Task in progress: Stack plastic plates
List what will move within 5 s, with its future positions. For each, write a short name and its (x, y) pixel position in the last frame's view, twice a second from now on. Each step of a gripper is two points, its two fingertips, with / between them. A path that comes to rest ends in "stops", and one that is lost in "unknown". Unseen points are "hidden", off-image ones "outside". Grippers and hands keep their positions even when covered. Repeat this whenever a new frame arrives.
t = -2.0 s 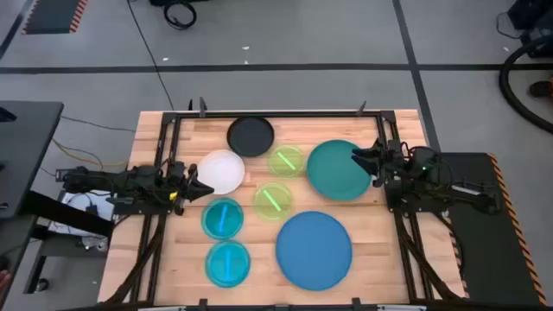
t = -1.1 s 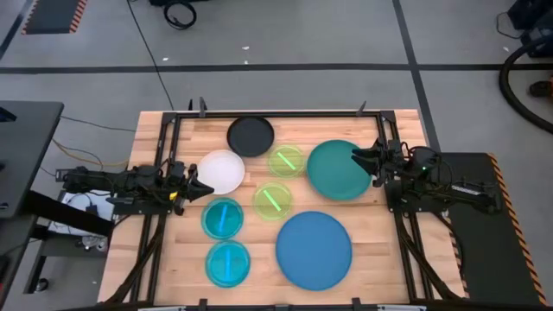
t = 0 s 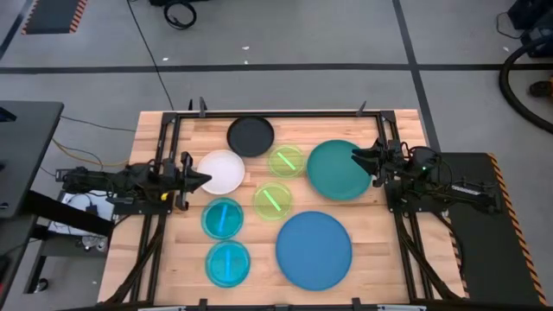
large dark green plate: (339, 170) (339, 170) (339, 170) (339, 170) (339, 170) (339, 170) (339, 170) (339, 170) (333, 182) (328, 194) (322, 206)
robot's left gripper: (212, 177)/(212, 178) (212, 176)/(212, 177) (226, 197)/(226, 200) (238, 212)/(237, 218) (254, 193)/(254, 199) (288, 189)/(287, 195) (309, 185)/(307, 190) (316, 184)/(313, 189) (312, 186)/(312, 187) (310, 191)/(310, 192) (302, 231)/(301, 232)
robot's right gripper: (353, 156)/(353, 151) (356, 148)/(357, 143) (358, 164)/(355, 157) (331, 179)/(332, 174) (335, 179)/(338, 173) (339, 174)/(342, 169) (344, 178)/(347, 172) (348, 181)/(350, 176) (347, 180)/(350, 174) (349, 176)/(352, 171) (349, 169)/(352, 163)

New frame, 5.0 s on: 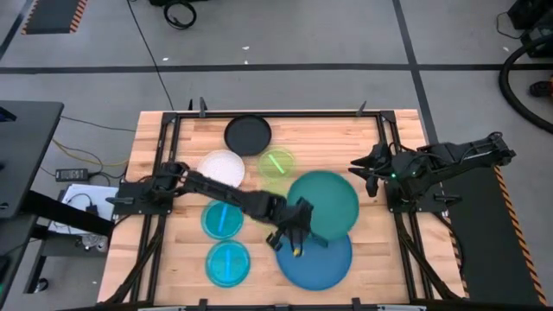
large dark green plate: (322, 206) (317, 239) (316, 249) stops
robot's left gripper: (302, 231)/(301, 232) (292, 262)/(291, 262) (291, 268)/(290, 269) (289, 267)/(282, 273) (287, 269)/(280, 274) (295, 264)/(286, 270) (295, 258)/(287, 264) (290, 267)/(283, 273) (285, 267)/(277, 273) (284, 265)/(276, 272) (262, 221)/(258, 230)
robot's right gripper: (349, 169)/(352, 163) (344, 163)/(346, 156) (342, 165)/(344, 158) (340, 167)/(342, 160) stops

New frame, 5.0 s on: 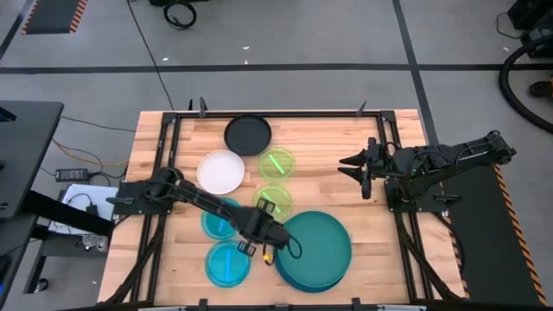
black plate: (248, 136) (248, 136) (248, 136) (248, 136) (248, 136) (249, 136) (252, 135) (266, 147) (299, 200) (316, 235) (314, 242)
robot's left gripper: (262, 221)/(258, 230) (255, 191)/(253, 200) (242, 174)/(244, 183) (244, 167)/(247, 175) (247, 148)/(249, 156) (246, 151)/(247, 158) (245, 154)/(245, 155) (264, 173)/(264, 174) (283, 223)/(283, 224) (295, 258)/(294, 259) (295, 257)/(290, 264)

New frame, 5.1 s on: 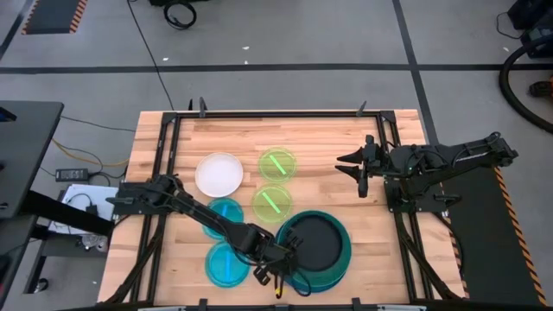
white plate: (219, 175) (219, 175) (219, 175) (219, 175) (218, 173) (231, 175) (255, 181) (279, 191) (303, 224) (314, 239) (316, 242)
robot's left gripper: (295, 257)/(289, 265) (269, 229)/(266, 237) (248, 204)/(248, 212) (237, 187)/(239, 194) (231, 183)/(234, 190) (231, 186)/(232, 189) (247, 188)/(247, 189) (277, 218)/(277, 219) (294, 254)/(294, 255) (293, 262)/(292, 263) (297, 261)/(294, 263)

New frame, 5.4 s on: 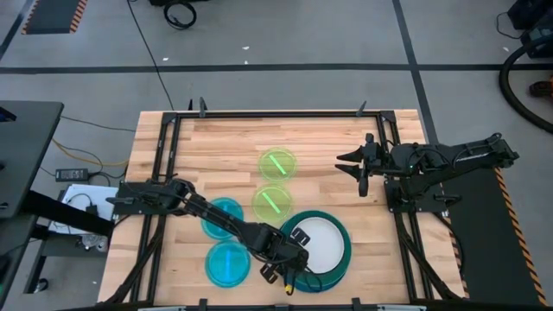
translucent blue plate: (222, 219) (222, 219) (222, 219) (222, 219) (222, 219) (219, 215) (219, 209) (261, 220) (302, 238) (316, 247) (319, 246)
robot's left gripper: (299, 257)/(292, 265) (281, 249)/(276, 258) (257, 248)/(255, 258) (243, 233)/(247, 241) (233, 226)/(238, 233) (230, 227)/(232, 231) (226, 226)/(226, 226) (254, 229)/(254, 230) (291, 256)/(291, 256) (299, 255)/(298, 257) (291, 252)/(288, 261)
robot's right gripper: (336, 165)/(337, 158) (336, 166)/(337, 158) (336, 165)/(337, 157) (335, 162)/(336, 153) (335, 161)/(336, 153) (335, 164)/(336, 156) (335, 164)/(336, 156) (340, 161)/(341, 153) (346, 163)/(347, 155) (347, 167)/(348, 159) (346, 168)/(347, 161)

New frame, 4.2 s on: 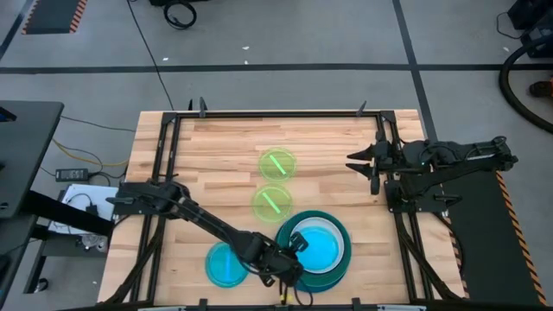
translucent blue plate: (227, 263) (227, 263) (227, 263) (227, 263) (228, 263) (232, 265) (251, 261) (277, 253) (304, 245) (316, 246) (318, 246)
robot's left gripper: (297, 261)/(297, 261) (301, 253)/(297, 259) (270, 249)/(269, 258) (250, 246)/(249, 255) (241, 239)/(241, 247) (240, 242)/(239, 247) (245, 246)/(245, 246) (275, 235)/(275, 235) (297, 219)/(297, 219) (306, 228)/(306, 228) (302, 230)/(304, 236)

